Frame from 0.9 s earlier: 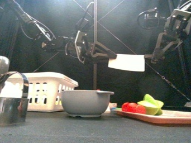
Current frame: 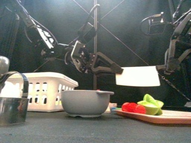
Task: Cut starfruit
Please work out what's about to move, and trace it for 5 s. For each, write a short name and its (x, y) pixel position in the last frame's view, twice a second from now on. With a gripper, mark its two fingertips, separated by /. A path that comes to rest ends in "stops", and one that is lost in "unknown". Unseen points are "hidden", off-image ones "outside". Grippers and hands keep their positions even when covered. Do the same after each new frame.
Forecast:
white-bladed cleaver: (142, 76) (147, 80) (150, 82) (152, 84) (155, 87) (156, 90) (157, 92) (158, 92) (158, 94) (158, 96) (158, 96)
left gripper: (122, 72)/(122, 70) (126, 76)/(126, 74) (128, 78)/(128, 77) (130, 81)/(130, 79) (131, 84)/(131, 83) (132, 87)/(132, 85) (133, 88)/(133, 87) (134, 89)/(134, 87) stops
right gripper: (167, 73)/(167, 70) (173, 77)/(173, 73) (176, 79)/(175, 76) (179, 81)/(178, 78) (181, 84)/(180, 80) (184, 88)/(182, 84) (185, 90)/(183, 85) (186, 90)/(184, 85) (187, 92)/(185, 88) (188, 95)/(187, 91) (189, 96)/(187, 92)

